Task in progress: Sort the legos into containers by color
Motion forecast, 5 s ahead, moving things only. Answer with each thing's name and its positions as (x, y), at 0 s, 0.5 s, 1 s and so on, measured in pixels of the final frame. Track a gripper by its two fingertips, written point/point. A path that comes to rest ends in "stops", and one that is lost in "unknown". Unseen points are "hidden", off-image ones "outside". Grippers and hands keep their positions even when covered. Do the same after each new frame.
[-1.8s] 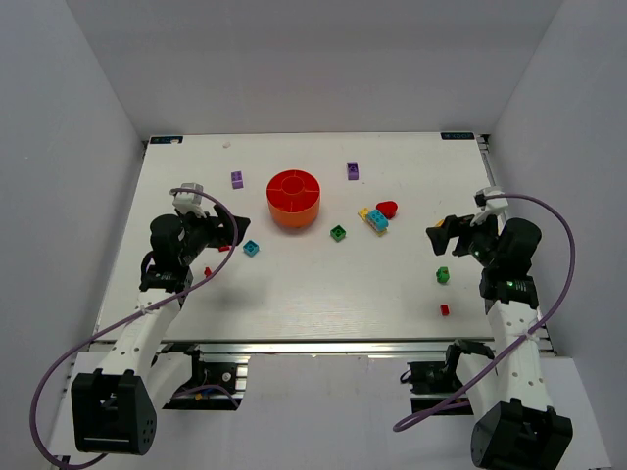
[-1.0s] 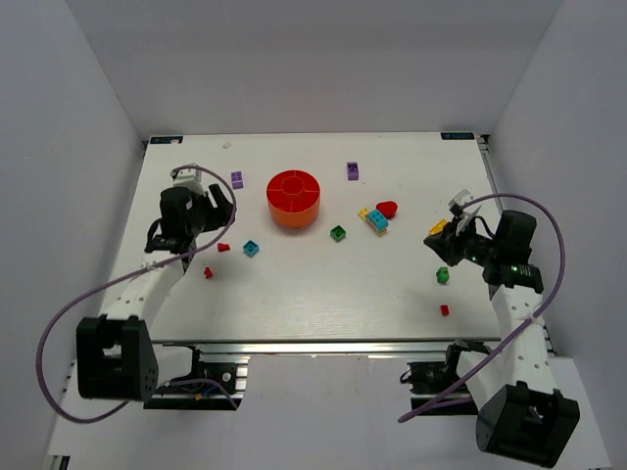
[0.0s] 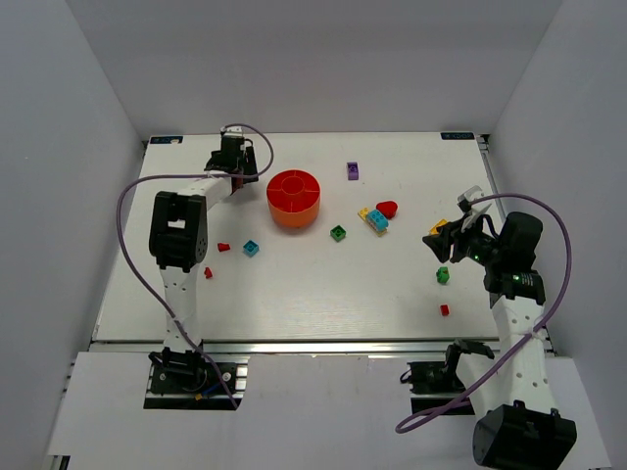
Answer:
purple lego brick: (237, 180) (237, 180) (237, 180) (261, 179) (279, 179) (283, 183) (284, 187) hidden hidden (280, 208) (280, 208)
robot's left gripper: (227, 177)/(249, 175) (229, 177)/(245, 175) (236, 178)/(246, 177) (248, 155)/(257, 157) (279, 177)/(285, 182) (282, 182)/(287, 187) (283, 188)/(288, 192) (281, 185)/(288, 190) (280, 181)/(285, 184) (231, 189)/(256, 191) (212, 226)/(242, 226)
robot's right gripper: (423, 236)/(436, 228) (424, 236)/(437, 228) (424, 236)/(438, 228) (424, 236)/(437, 228) (423, 237)/(436, 229) (422, 238)/(435, 230) (422, 239)/(435, 231) (421, 239)/(434, 231) (419, 240)/(430, 232) (365, 197)/(381, 189) (345, 164)/(367, 163)

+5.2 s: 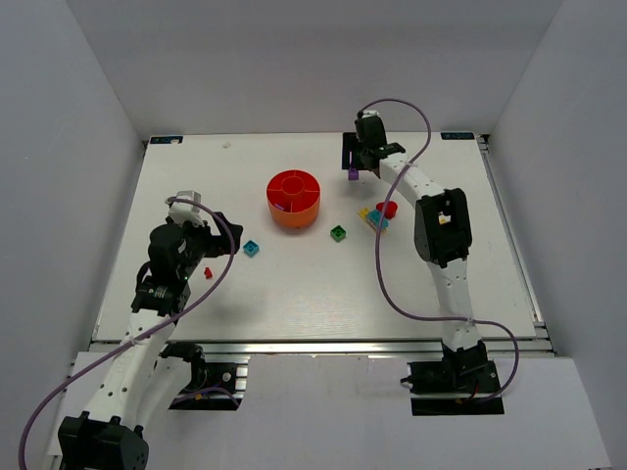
purple lego brick: (353, 170) (353, 170) (353, 170) (358, 179) (341, 225) (320, 243) (320, 238) (320, 225) (274, 209) hidden hidden
robot's left gripper: (211, 226)/(241, 226) (211, 228)/(241, 227) (221, 224)/(249, 227) (255, 222)/(272, 227) (286, 223)/(297, 223) (308, 233)/(320, 231) (321, 238)/(327, 238) (317, 225)/(322, 224) (268, 212)/(276, 209) (267, 204)/(275, 201) (274, 199)/(282, 195)
robot's right gripper: (347, 164)/(368, 164) (343, 173)/(363, 172) (348, 168)/(357, 168) (362, 184)/(370, 178) (339, 242)/(340, 230) (322, 250)/(322, 237) (322, 244)/(323, 231) (325, 249)/(331, 220) (377, 213)/(377, 213) (396, 218)/(396, 218) (400, 220)/(400, 220)

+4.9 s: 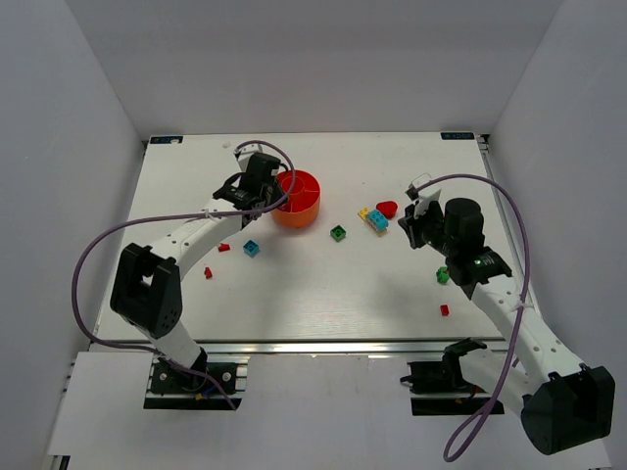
long yellow lego plate: (372, 221) (372, 221) (372, 221) (372, 221) (372, 221) (372, 221) (366, 226) (354, 241) (342, 252) (339, 249) (317, 191)
long blue lego brick: (377, 219) (377, 219) (377, 219) (377, 219) (377, 219) (377, 219) (373, 224) (365, 239) (357, 250) (356, 243) (369, 236)
robot's left gripper: (274, 199)/(282, 195) (269, 195)/(289, 186) (276, 191)/(277, 190) (232, 235)/(261, 235) (231, 237)/(261, 242) (232, 237)/(261, 242) (272, 239)/(295, 250) (311, 224)/(326, 227) (324, 239)/(338, 240) (333, 243)/(335, 243) (312, 185)/(316, 185)
robot's right gripper: (399, 220)/(399, 220) (401, 219)/(401, 219) (400, 221)/(406, 217) (381, 236)/(398, 222) (376, 232)/(391, 220) (371, 225)/(383, 217) (370, 215)/(377, 208) (365, 260)/(366, 247) (354, 258)/(354, 245) (353, 250)/(355, 237) (368, 245)/(373, 234)

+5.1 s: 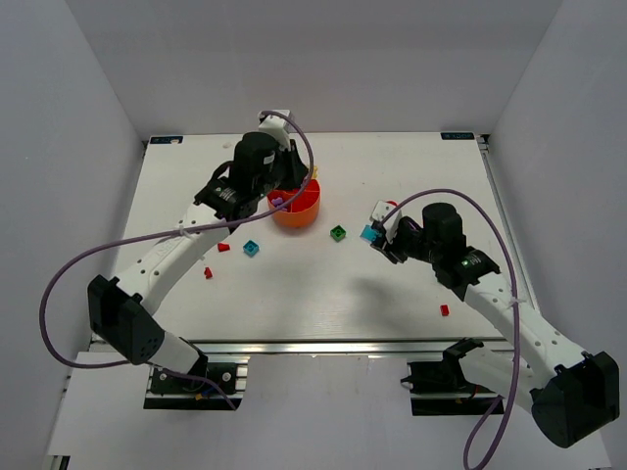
long yellow lego plate: (311, 173) hidden hidden hidden hidden hidden hidden (288, 183) stops
long blue lego brick: (372, 235) (377, 230) (372, 235) (366, 240) (359, 239) (351, 237) (345, 228) (302, 186) (275, 168) (270, 173) (274, 177)
robot's left gripper: (302, 169)/(306, 169) (288, 181)/(292, 182) (280, 176)/(299, 180) (304, 183)/(319, 187) (331, 227)/(347, 229) (343, 232)/(355, 233) (347, 235)/(354, 235) (300, 188)/(313, 187) (261, 161)/(275, 157) (264, 173)/(277, 168) (268, 177)/(281, 171)
robot's right gripper: (371, 243)/(376, 232) (375, 238)/(382, 227) (376, 237)/(383, 226) (365, 247)/(369, 235) (356, 245)/(360, 233) (348, 243)/(351, 231) (347, 243)/(352, 228) (363, 233)/(363, 232) (373, 227)/(373, 227) stops

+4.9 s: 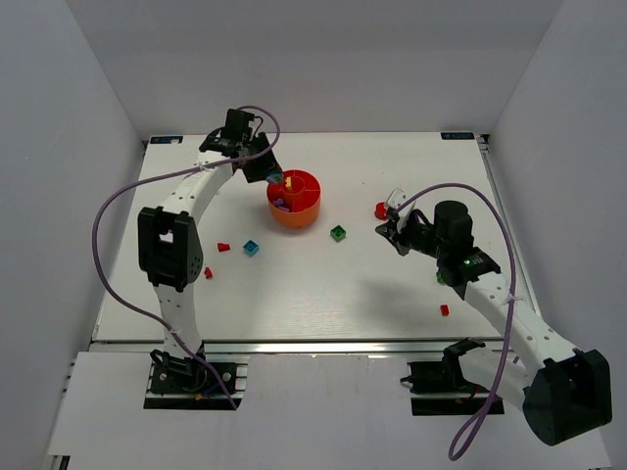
small square blue lego brick: (251, 249) (251, 249) (251, 249) (251, 249) (251, 249) (251, 249) (251, 249) (252, 248) (253, 247) (255, 246) (257, 230)
robot's left gripper: (267, 177)/(280, 171) (266, 178)/(278, 169) (270, 174)/(281, 164) (271, 179)/(281, 168) (272, 180)/(284, 168) (271, 182)/(287, 166) (257, 188)/(257, 188) (232, 263)/(254, 250) (242, 262)/(261, 248) (246, 251)/(263, 239) (252, 244)/(261, 238)
robot's right gripper: (376, 228)/(376, 228) (376, 228)/(376, 228) (376, 228)/(376, 228) (376, 228)/(376, 228) (376, 228)/(376, 228) (376, 228)/(376, 228) (370, 240)/(387, 216) (386, 223)/(395, 215) (392, 222)/(400, 215) (396, 220)/(404, 214) (398, 219)/(405, 213)

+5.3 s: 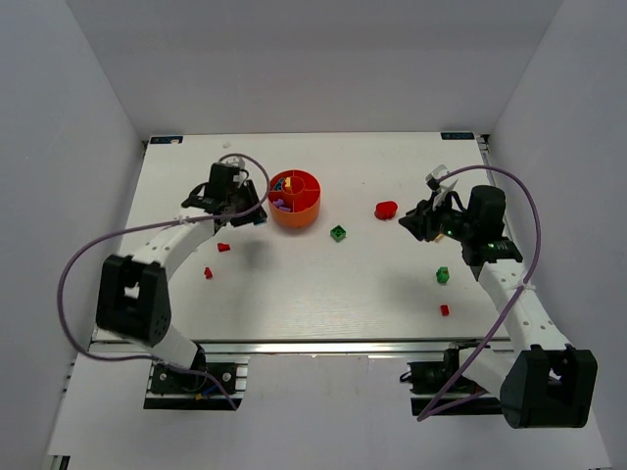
small square blue lego brick: (259, 218) (277, 176) (276, 171) (276, 175) (276, 181) stops
large rounded red lego brick: (386, 210) (386, 210) (386, 210) (386, 210) (386, 210) (386, 210) (386, 210) (386, 210) (386, 210) (380, 208) (371, 205)
robot's left gripper: (255, 217)/(265, 214) (273, 168)/(282, 170) (272, 165)/(282, 166) (271, 174)/(280, 174) (270, 174)/(281, 174) (273, 168)/(273, 168) (223, 209)/(250, 204) (213, 222)/(240, 214) stops
robot's right gripper: (399, 219)/(406, 213) (401, 218)/(407, 213) (402, 218)/(407, 213) (402, 218)/(408, 213) (403, 218)/(408, 213) (402, 219)/(410, 212) (404, 211)/(424, 203) (395, 222)/(405, 199) (392, 218)/(390, 192) (384, 217)/(379, 199) (371, 214)/(370, 200)

